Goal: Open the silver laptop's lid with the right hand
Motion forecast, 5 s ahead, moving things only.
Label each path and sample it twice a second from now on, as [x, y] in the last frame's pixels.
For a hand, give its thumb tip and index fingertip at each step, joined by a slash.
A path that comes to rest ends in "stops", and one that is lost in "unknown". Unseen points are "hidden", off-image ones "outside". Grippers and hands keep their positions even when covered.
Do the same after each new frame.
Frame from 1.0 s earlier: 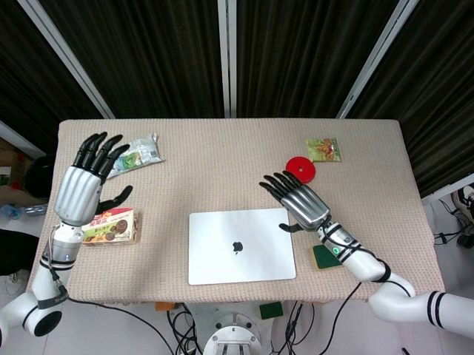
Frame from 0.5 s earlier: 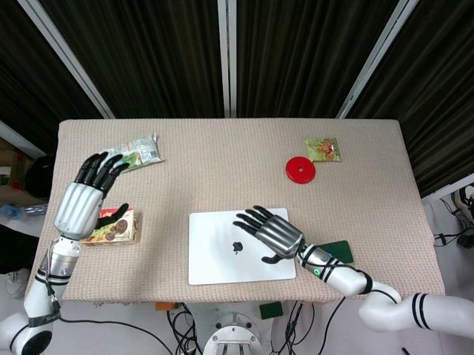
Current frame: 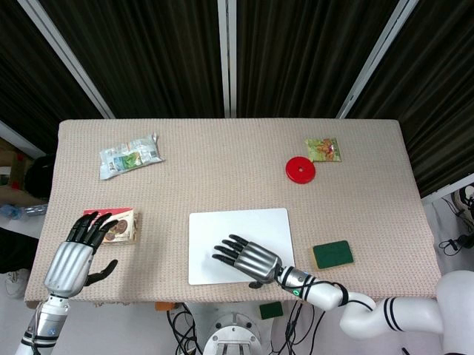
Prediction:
silver laptop: [241, 246] [241, 246] [235, 231] [234, 214] [232, 200] [231, 196] [230, 195] [230, 195] [230, 195] [230, 193] [231, 190]
left robot hand: [116, 261]/[117, 221] [111, 267]/[110, 228] [115, 267]/[115, 228] [119, 269]/[118, 231] [142, 272]/[146, 235] [169, 262]/[178, 227] [183, 256]/[194, 221] [190, 253]/[202, 220] [192, 251]/[206, 220] stops
right robot hand: [250, 285]/[213, 256] [244, 284]/[208, 254] [235, 267]/[207, 243] [228, 245]/[208, 225] [223, 225]/[208, 204] [222, 216]/[207, 194] [221, 213]/[206, 191] [221, 212]/[206, 189] [223, 209]/[208, 186] [224, 203]/[210, 180] [228, 190]/[214, 166]

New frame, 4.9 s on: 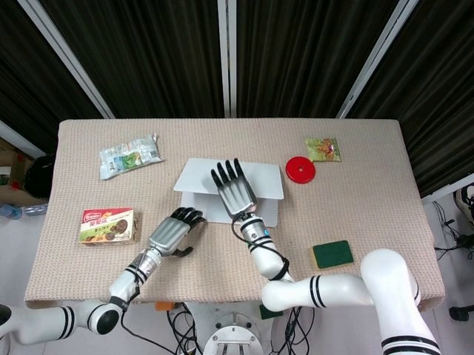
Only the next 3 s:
silver laptop: [230, 191] [232, 189] [233, 185] [234, 177] [234, 169] stops
right robot hand: [226, 195]/[212, 170] [236, 174]/[224, 147] [238, 158]/[228, 132] [247, 141]/[240, 115] [256, 126]/[252, 100] [267, 120]/[264, 95] [264, 124]/[261, 101]

